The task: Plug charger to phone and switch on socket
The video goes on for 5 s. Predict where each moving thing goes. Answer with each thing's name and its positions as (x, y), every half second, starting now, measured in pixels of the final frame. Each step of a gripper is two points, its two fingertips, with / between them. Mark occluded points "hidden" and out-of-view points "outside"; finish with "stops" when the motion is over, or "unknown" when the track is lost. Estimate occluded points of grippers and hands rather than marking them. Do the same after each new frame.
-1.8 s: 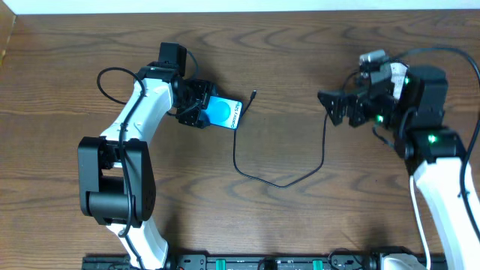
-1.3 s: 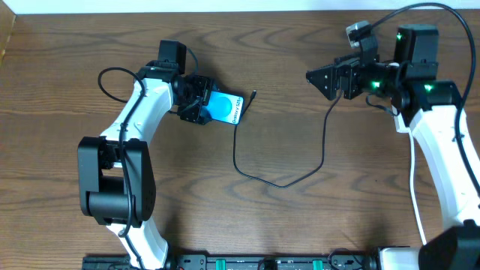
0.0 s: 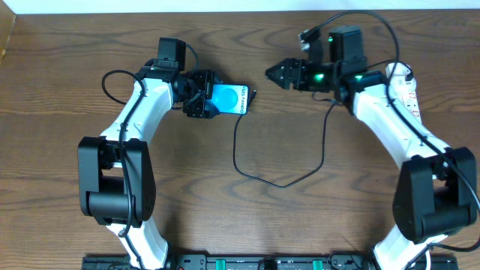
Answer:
blue-screen smartphone: (222, 99) (224, 98) (227, 97) (229, 97) (229, 97) (230, 95) (242, 80) (250, 66) (250, 54) (245, 49) (239, 46)
robot's left gripper: (218, 110)/(221, 84) (222, 109)/(224, 83) (226, 109)/(228, 83) (228, 109)/(229, 83) (228, 109)/(230, 83) (228, 108)/(230, 82) (229, 109)/(231, 78) (226, 91)/(233, 60) (226, 69)/(235, 41) (227, 49)/(233, 31) (229, 45)/(232, 32)
robot's right gripper: (266, 73)/(282, 77) (243, 87)/(256, 89) (234, 94)/(243, 95) (232, 96)/(238, 96) (234, 96)/(237, 96) (235, 94)/(235, 94) (247, 80)/(247, 80) (259, 67)/(259, 67) (259, 50)/(259, 50) (251, 47)/(251, 47) (244, 46)/(244, 46)

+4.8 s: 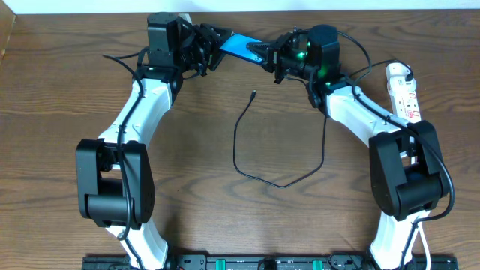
blue-screen smartphone: (241, 47) (235, 44) (233, 42) (233, 45) (233, 53) (215, 57) (208, 59) (198, 58) (181, 56) stops
robot's left gripper: (228, 46)/(232, 32) (232, 41)/(235, 32) (234, 37)/(234, 36) (234, 38)/(234, 36) (232, 48)/(232, 47) (217, 51)/(218, 51) (208, 52)/(208, 51) (204, 52)/(204, 51) (181, 49)/(181, 48) stops
robot's right gripper: (247, 47)/(247, 47) (238, 44)/(238, 44) (239, 43)/(239, 43) (238, 41)/(238, 47) (240, 42)/(242, 63) (259, 69)/(276, 89) (264, 87)/(282, 96) (259, 77)/(281, 81) (247, 72)/(264, 73) (238, 93)/(252, 94) (241, 101)/(252, 101)

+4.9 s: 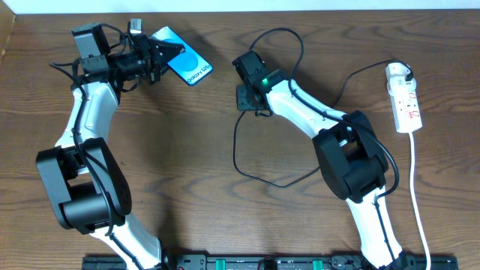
blue-screen smartphone: (181, 56) (181, 56) (191, 57) (191, 57) (191, 57) (191, 57) (191, 57) (191, 43) (197, 36) stops
black charger cable: (305, 126) (307, 127) (319, 132) (317, 132) (317, 132) (317, 132) (316, 131) (314, 123) (313, 123) (310, 123) (308, 122)
robot's left gripper: (183, 49)/(183, 48) (183, 49)/(183, 48) (193, 50)/(193, 49) (193, 50)/(193, 49) (193, 50)/(193, 49) (193, 50)/(193, 49) (193, 50)/(193, 49) (198, 35)/(198, 35) (202, 28)/(202, 28) stops
robot's right gripper: (240, 101)/(253, 101) (251, 105)/(253, 105) (260, 114)/(263, 113) (257, 113)/(265, 114) (258, 114)/(264, 115) (261, 114)/(261, 114) (248, 110)/(248, 110) (249, 84)/(249, 84) (242, 89)/(242, 89) (233, 94)/(233, 94) (233, 91)/(233, 91)

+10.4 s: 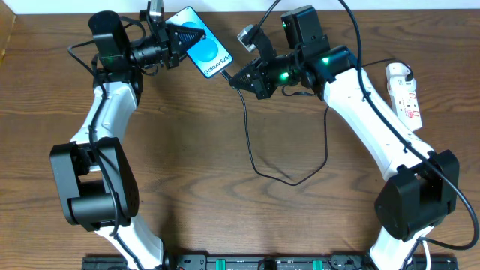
blue-screen smartphone: (198, 42) (201, 41) (200, 39) (200, 38) (199, 37) (212, 43) (218, 53) (221, 76) (221, 96) (218, 106) (217, 109)
black charger cable: (307, 121) (307, 121) (306, 119) (306, 119) (305, 119) (304, 122) (304, 126) (304, 135) (307, 141) (307, 144) (306, 145)
robot's left gripper: (206, 36)/(206, 35) (210, 35)/(210, 34) (210, 34)/(210, 33) (209, 32)/(209, 32) (209, 32)/(209, 32) (222, 39)/(222, 38) (228, 49)/(228, 49) (228, 74)/(228, 74) (225, 98)/(225, 97) (221, 105)/(221, 104) (219, 108)/(223, 103)
robot's right gripper: (232, 81)/(232, 81) (232, 81)/(232, 81) (231, 78)/(231, 78) (230, 76)/(230, 76) (229, 75)/(229, 75) (228, 82)/(235, 77) (262, 69)/(271, 67) (274, 76)/(287, 74) stops

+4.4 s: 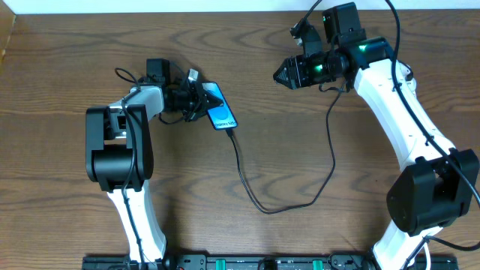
blue-screen smartphone: (218, 106) (217, 109) (216, 110) (214, 109) (212, 108) (209, 108) stops
robot's left gripper: (221, 104)/(221, 104) (219, 107)/(222, 103) (218, 109)/(225, 99) (214, 108)/(225, 95) (212, 108)/(225, 92) (207, 109)/(224, 91) (195, 109)/(215, 92) (174, 114)/(198, 99) (164, 119)/(191, 105) (151, 92)/(180, 77) (137, 76)/(171, 60)
robot's right gripper: (276, 78)/(289, 76) (276, 78)/(289, 76) (276, 78)/(289, 76) (276, 78)/(290, 76) (277, 79)/(290, 76) (277, 79)/(291, 77) (278, 80)/(291, 77) (278, 80)/(291, 78) (278, 80)/(291, 78) (278, 80)/(291, 78) (288, 78)/(301, 77)

